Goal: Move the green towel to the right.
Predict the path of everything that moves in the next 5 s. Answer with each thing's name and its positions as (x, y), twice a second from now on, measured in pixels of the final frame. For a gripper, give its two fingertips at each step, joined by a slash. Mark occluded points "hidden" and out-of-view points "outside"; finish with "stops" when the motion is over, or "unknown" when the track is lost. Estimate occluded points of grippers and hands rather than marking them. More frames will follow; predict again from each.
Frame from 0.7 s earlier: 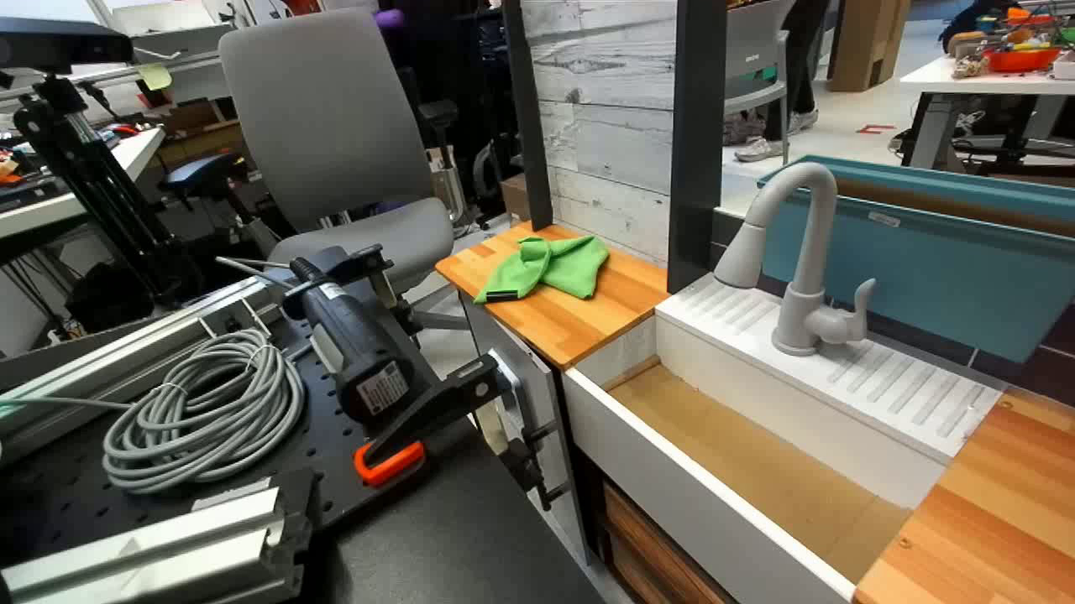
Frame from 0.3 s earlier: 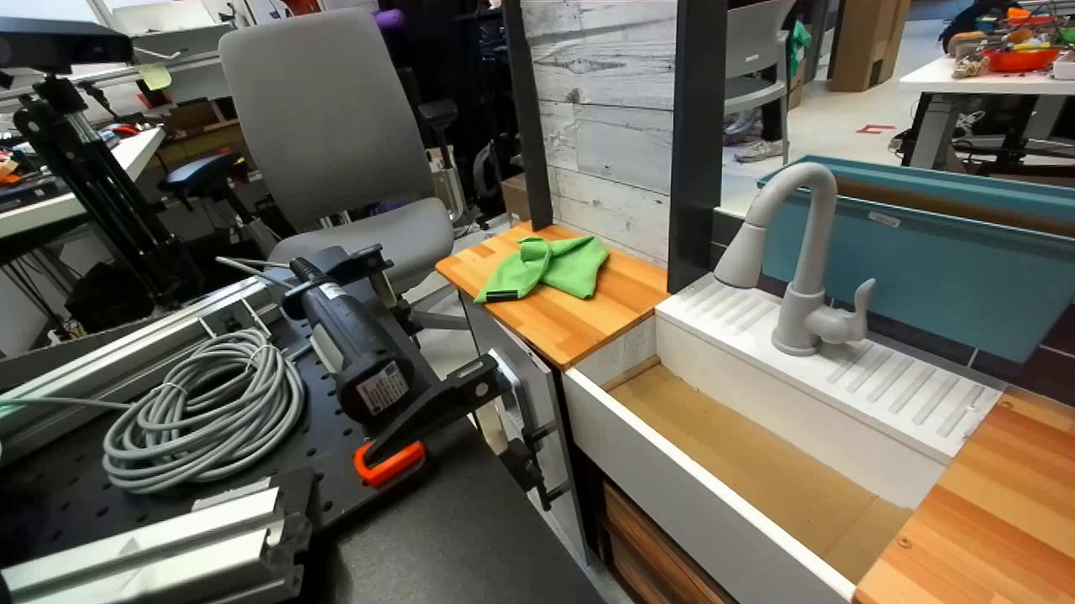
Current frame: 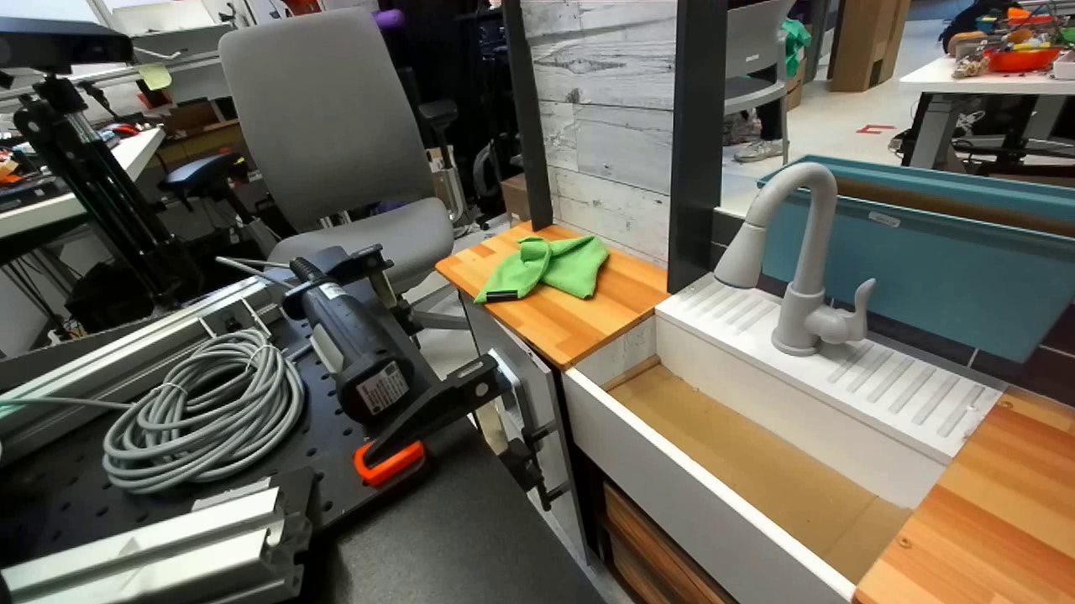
gripper: outside outside outside outside outside (383, 6)/(385, 6) (445, 39)/(437, 29) (498, 131)/(483, 110) (541, 197)/(523, 176) (557, 246)/(538, 225) (561, 270)/(543, 248)

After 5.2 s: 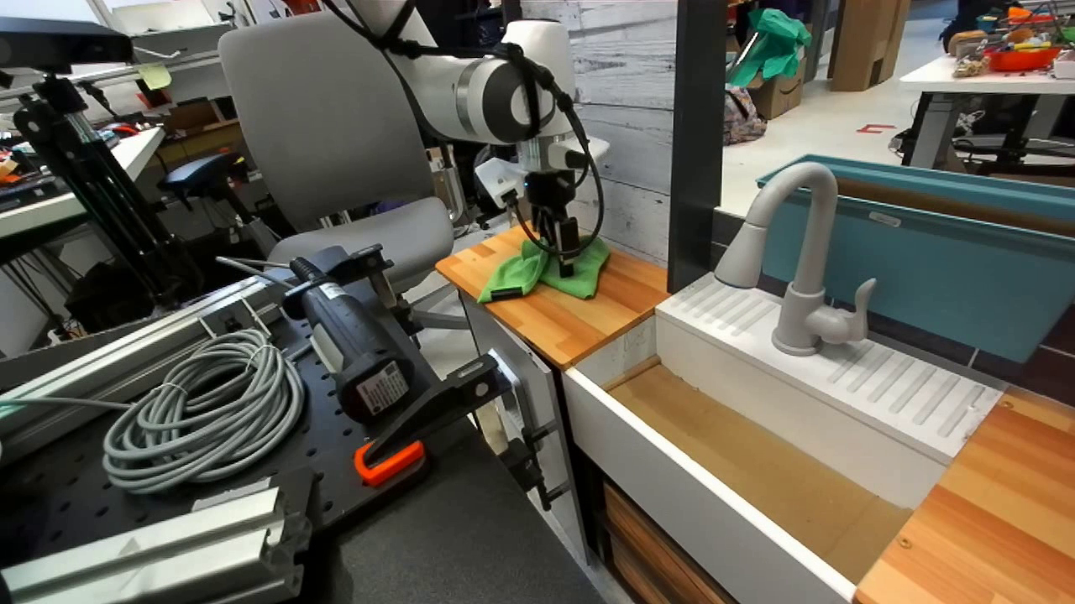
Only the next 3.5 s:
green towel: (548, 268) (553, 271) (561, 281) (567, 302) (560, 322) (554, 336) (557, 326) (560, 317)
gripper: (566, 274)/(548, 253) (573, 277)/(555, 256) (582, 292)/(562, 270) (590, 322)/(568, 297) (575, 352)/(554, 324) (570, 352)/(548, 324) (582, 321)/(559, 296) (600, 283)/(577, 260)

